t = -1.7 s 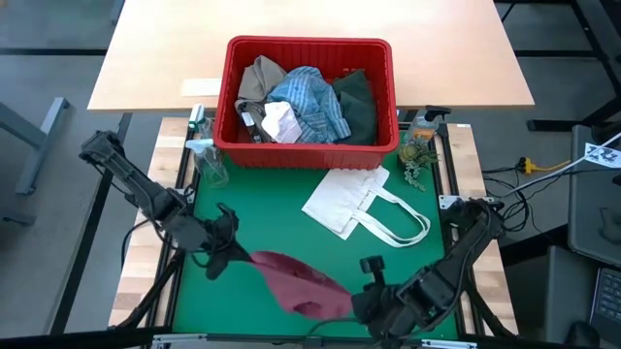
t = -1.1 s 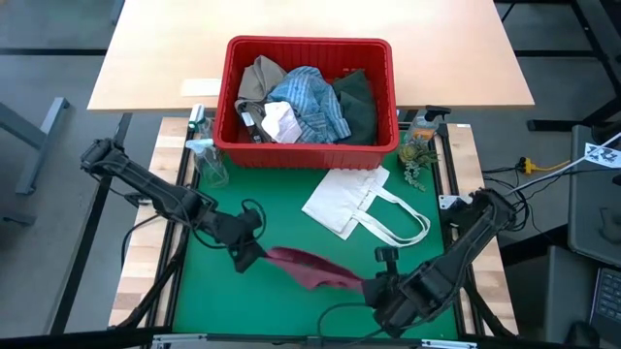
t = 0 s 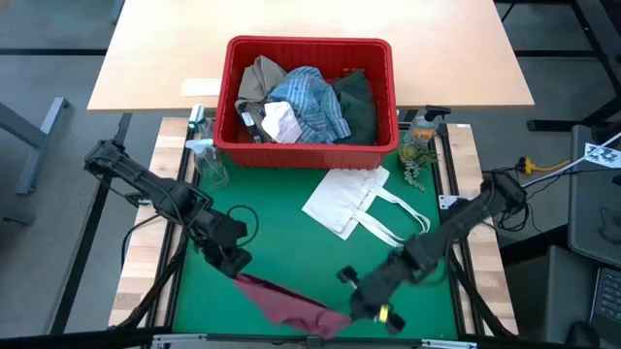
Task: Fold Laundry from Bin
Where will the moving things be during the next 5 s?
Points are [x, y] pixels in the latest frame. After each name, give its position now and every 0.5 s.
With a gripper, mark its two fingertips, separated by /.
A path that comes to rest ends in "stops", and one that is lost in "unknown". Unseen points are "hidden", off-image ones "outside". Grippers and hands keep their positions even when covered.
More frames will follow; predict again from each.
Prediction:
maroon cloth garment: [292, 305] [307, 286] [322, 266] [331, 258] stops
robot's left gripper: [232, 279]/[232, 279] [242, 273]/[242, 273] [272, 234]/[274, 234] [282, 217]/[289, 220] [292, 245]/[297, 251] [297, 250]/[302, 256] [294, 245]/[299, 252] [294, 247]/[298, 255] [295, 250]/[295, 251] [277, 260]/[277, 261] [276, 260]/[280, 264]
robot's right gripper: [364, 338]/[364, 338] [360, 285]/[360, 284] [371, 270]/[371, 270] [377, 260]/[377, 260] [378, 260]/[378, 260] [378, 260]/[378, 260] [378, 260]/[378, 260] [378, 260]/[378, 260] [379, 260]/[379, 260] [384, 258]/[384, 258] [384, 258]/[384, 258]

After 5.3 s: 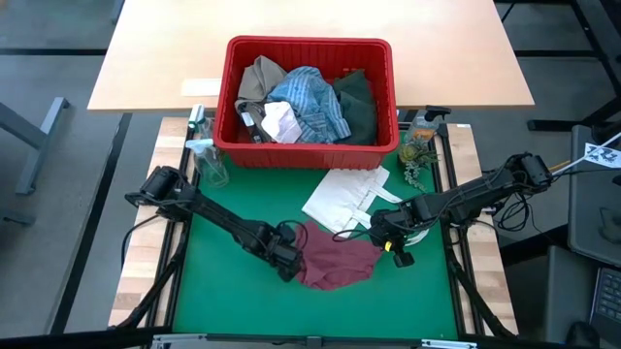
robot's left gripper: [278, 255]/[283, 261] [277, 257]/[283, 263] [293, 256]/[299, 265] [297, 248]/[304, 258] [297, 249]/[303, 259] [300, 243]/[306, 252] [301, 241]/[307, 248] [296, 242]/[299, 244] [278, 242]/[279, 242] [270, 243]/[273, 246] [266, 240]/[272, 245]

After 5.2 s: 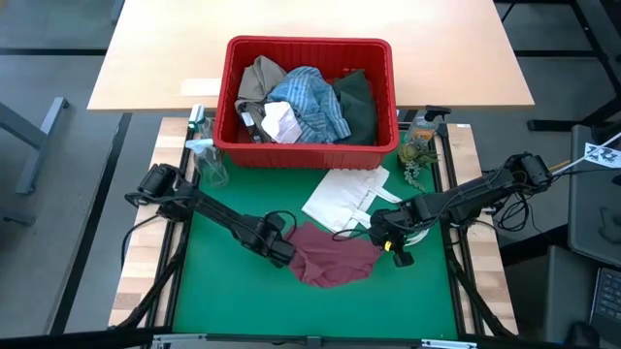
robot's left gripper: [264, 240]/[270, 245] [266, 236]/[274, 244] [267, 234]/[275, 243] [275, 231]/[282, 240] [277, 233]/[284, 242] [281, 238]/[289, 247] [292, 242]/[298, 253] [292, 239]/[298, 249] [282, 230]/[285, 235] [278, 232]/[282, 238] [271, 231]/[277, 240]

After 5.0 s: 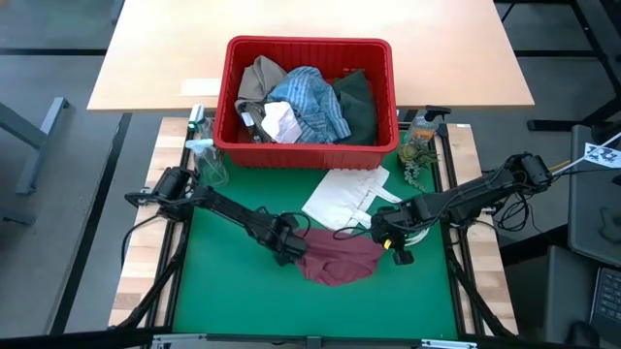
robot's left gripper: [271, 231]/[277, 240] [282, 231]/[288, 240] [279, 241]/[284, 250] [281, 238]/[286, 248] [290, 239]/[295, 248] [288, 236]/[292, 245] [302, 226]/[307, 235] [296, 220]/[301, 229] [291, 213]/[296, 222] [292, 213]/[296, 222] [291, 220]/[296, 230]
robot's right gripper: [386, 254]/[386, 254] [386, 254]/[386, 254] [386, 254]/[386, 254] [386, 254]/[386, 254] [386, 254]/[386, 254] [386, 254]/[386, 254] [390, 255]/[390, 255] [390, 254]/[390, 254] [385, 246]/[385, 246] [388, 248]/[386, 239] [382, 250]/[380, 239]

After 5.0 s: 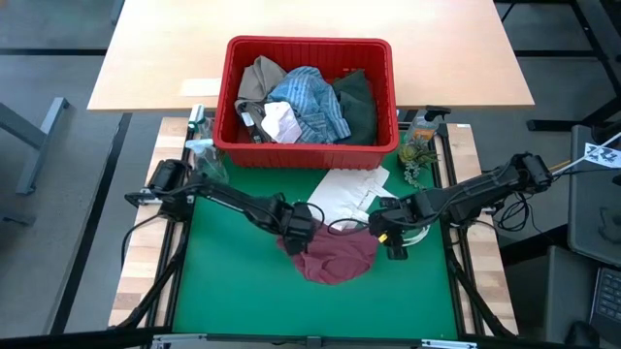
robot's left gripper: [291, 220]/[296, 230] [297, 241]/[300, 252] [296, 246]/[299, 256] [293, 250]/[296, 261] [292, 252]/[295, 262] [294, 258]/[296, 270] [321, 275]/[323, 286] [317, 285]/[316, 297] [313, 287]/[311, 299] [314, 286]/[313, 290] [316, 290]/[316, 290]
robot's right gripper: [382, 250]/[380, 239] [367, 272]/[364, 262] [377, 283]/[374, 272] [388, 288]/[384, 278] [387, 286]/[383, 275] [373, 290]/[369, 280] [371, 288]/[367, 277] [371, 288]/[367, 277] [371, 288]/[367, 277] [372, 289]/[368, 278] [376, 290]/[371, 279]

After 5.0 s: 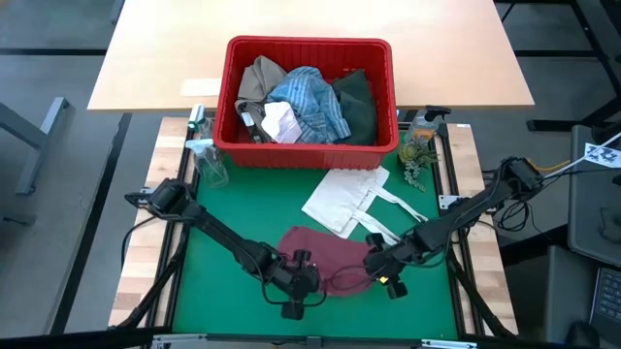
robot's left gripper: [316, 290]/[316, 290] [324, 256]/[324, 256] [325, 237]/[325, 237] [325, 227]/[326, 231] [325, 224]/[327, 233] [302, 231]/[303, 240] [293, 230]/[294, 238] [282, 232]/[283, 240] [282, 236]/[284, 244] [282, 242]/[283, 244] [292, 241]/[293, 241]
robot's right gripper: [376, 290]/[371, 279] [378, 284]/[374, 273] [377, 282]/[373, 271] [377, 282]/[373, 271] [377, 283]/[373, 272] [365, 278]/[362, 267] [370, 283]/[366, 272] [375, 283]/[371, 272] stops

